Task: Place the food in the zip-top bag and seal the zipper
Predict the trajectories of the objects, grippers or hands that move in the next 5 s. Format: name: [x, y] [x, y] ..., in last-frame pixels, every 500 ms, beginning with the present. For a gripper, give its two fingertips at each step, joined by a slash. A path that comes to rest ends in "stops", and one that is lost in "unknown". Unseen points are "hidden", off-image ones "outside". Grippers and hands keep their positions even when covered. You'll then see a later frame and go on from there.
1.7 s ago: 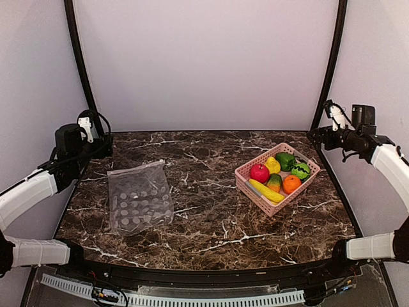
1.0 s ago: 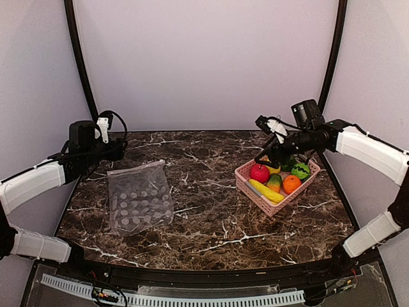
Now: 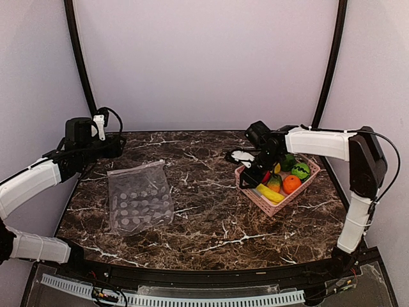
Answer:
pink plastic basket: [277, 178] [275, 181] [278, 184] [281, 187] stops
clear zip-top bag: [140, 198] [140, 198] [140, 198] [140, 198] [140, 198] [140, 198] [137, 185] [143, 167] [165, 164] [174, 176] [176, 175]
yellow toy pear: [272, 166] [265, 167] [262, 174] [262, 182] stops
red toy apple: [261, 174] [257, 180] [261, 189] [265, 197] stops
green toy bell pepper: [286, 161] [273, 159] [266, 163] [262, 168] stops
small toy watermelon: [300, 171] [293, 166] [288, 166] [284, 168] stops
green-orange toy mango: [274, 184] [274, 185] [278, 190] [282, 194] stops
yellow toy banana: [267, 192] [274, 195] [283, 201] [288, 206] stops
robot's left gripper: [111, 140]/[125, 140] [111, 141]/[126, 140] [113, 142]/[128, 142] [117, 147]/[131, 147] [100, 162]/[119, 159] [101, 199]/[115, 193] [118, 192]/[119, 191] [135, 151]/[135, 151] [147, 152]/[147, 153] [157, 164]/[157, 164] [160, 161]/[160, 161]
robot's right gripper: [241, 187]/[246, 180] [248, 192]/[249, 190] [274, 215]/[274, 213] [278, 217]/[278, 214] [275, 200]/[273, 187] [258, 183]/[256, 173] [247, 174]/[246, 166] [246, 150]/[247, 143] [230, 145]/[230, 141] [226, 146]/[224, 142] [226, 159]/[224, 155]

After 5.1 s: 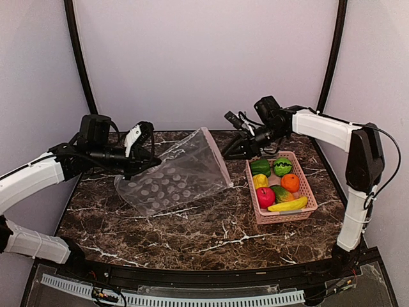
clear zip-top bag: [176, 175] [174, 177] [174, 174] [190, 130] [193, 130] [192, 137] [192, 139] [193, 139] [194, 140] [196, 139] [189, 137]
robot's left gripper: [160, 161]/[161, 162] [162, 163]/[162, 164] [160, 156]/[162, 160] [146, 109]/[159, 114] [175, 141]/[190, 143] [183, 139]/[196, 139] [188, 144]/[198, 144] [188, 145]/[189, 145] [174, 138]/[175, 138] [175, 141]/[175, 141] [179, 138]/[179, 138]
robot's right gripper: [225, 158]/[223, 154] [218, 160]/[217, 157] [216, 161]/[216, 161] [228, 122]/[229, 122] [204, 136]/[205, 136] [198, 140]/[198, 140] [198, 141]/[198, 141] [199, 140]/[199, 140] [219, 138]/[219, 138] [210, 138]/[210, 138] [211, 138]/[215, 138]

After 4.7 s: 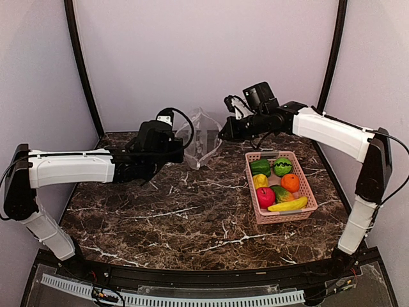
clear zip-top bag: [199, 139] [180, 136] [162, 132] [190, 160] [193, 159] [193, 159] [194, 159] [196, 159] [200, 157] [204, 153] [199, 153]
yellow toy pear: [260, 182] [260, 182] [260, 182] [260, 182] [260, 182] [260, 182] [260, 177] [253, 160] [229, 145] [220, 142] [208, 147]
robot's left gripper: [176, 141]/[176, 141] [170, 130]/[171, 130] [153, 131]/[154, 131] [192, 162]/[193, 162] [193, 158]/[194, 158] [194, 157]/[194, 157] [194, 157]/[194, 157] [198, 159]/[198, 159] [207, 155]/[208, 155] [209, 144]/[209, 144] [210, 141]/[210, 141]
robot's right gripper: [219, 136]/[220, 136] [230, 122]/[234, 122] [267, 166]/[270, 162] [265, 177]/[271, 170] [259, 181]/[264, 174] [259, 181]/[263, 175] [262, 176]/[264, 173] [262, 152]/[264, 148] [235, 139]/[235, 135] [228, 136]/[230, 133] [214, 133]/[218, 128]

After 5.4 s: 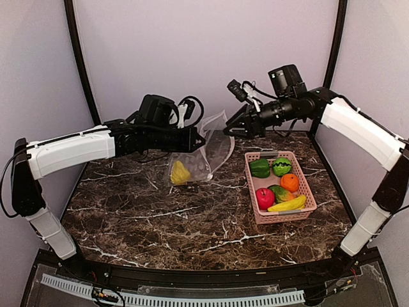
clear zip-top bag: [201, 152] [199, 153] [197, 154] [197, 155] [196, 156] [196, 157] [196, 157] [195, 157] [194, 157] [191, 156] [186, 155]
yellow toy pear: [180, 173] [177, 173] [175, 173] [174, 173] [174, 173] [173, 173] [173, 173] [172, 172] [171, 173] [170, 176] [167, 186]
red toy apple: [265, 198] [265, 198] [265, 198] [264, 198] [264, 199] [264, 199] [266, 181] [238, 153] [218, 145] [210, 139] [197, 153]
robot's left gripper: [204, 142]/[204, 142] [201, 144]/[201, 144] [200, 146]/[201, 146] [199, 149]/[200, 149] [199, 150]/[199, 150] [199, 150]/[199, 150] [200, 151]/[200, 151] [203, 148]/[203, 148] [204, 148]/[204, 148] [202, 144]/[202, 144] [202, 143]/[202, 143]
robot's right gripper: [225, 132]/[227, 125] [262, 156]/[265, 150] [269, 190]/[271, 179] [266, 199]/[269, 187] [264, 203]/[267, 188] [263, 204]/[266, 191] [266, 191]/[270, 178] [241, 157]/[243, 142] [217, 149]/[220, 136] [208, 143]/[215, 132] [202, 142]/[213, 126]

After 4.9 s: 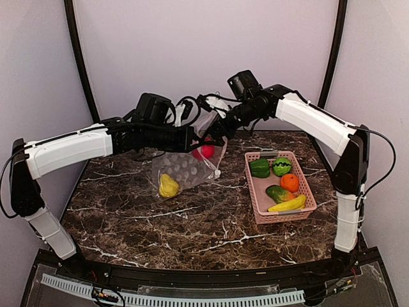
clear zip-top bag: [189, 157] [180, 151] [183, 145] [170, 139] [154, 156] [153, 164] [157, 165] stops
yellow toy pear: [168, 186] [165, 184] [166, 174] [168, 177] [141, 188] [130, 191] stops
red toy apple: [203, 148] [179, 167] [173, 170] [169, 172] [145, 185] [138, 190] [142, 189] stops
robot's left gripper: [202, 143]/[203, 143] [192, 139]/[192, 139] [179, 126]/[179, 126] [159, 121]/[160, 121] [136, 136]/[136, 136] [155, 150]/[155, 150] [162, 150]/[162, 150] [163, 150]/[163, 150] [163, 150]/[163, 150] [163, 152]/[163, 152] [161, 153]/[162, 153]
robot's right gripper: [201, 143]/[212, 127] [221, 136]/[229, 115] [257, 145]/[266, 129] [266, 163]/[274, 147] [275, 180]/[280, 161] [272, 189]/[277, 175] [261, 166]/[267, 151] [260, 167]/[266, 152] [258, 165]/[265, 151] [259, 163]/[265, 148] [257, 171]/[263, 157]

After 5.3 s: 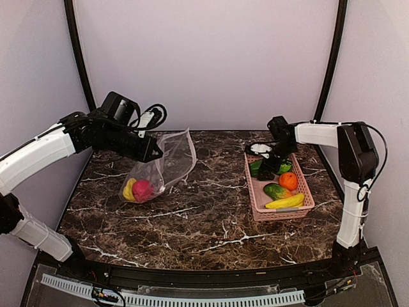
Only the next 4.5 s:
green toy bell pepper: [259, 168] [259, 169] [259, 169] [259, 169] [260, 169] [263, 169] [263, 169] [265, 169] [265, 167] [263, 158]
robot's left gripper: [161, 155]/[162, 155] [162, 156]/[163, 156] [165, 156]/[165, 156] [165, 160]/[166, 160] [166, 159]/[167, 159] [171, 159]/[171, 159] [172, 160]/[173, 160] stops
robot's right gripper: [259, 179]/[266, 162] [262, 175]/[267, 161] [264, 169]/[268, 161] [260, 170]/[267, 157] [259, 167]/[264, 159] [264, 155]/[270, 145] [261, 172]/[271, 161] [260, 172]/[269, 163] [260, 173]/[268, 165] [261, 166]/[269, 159]

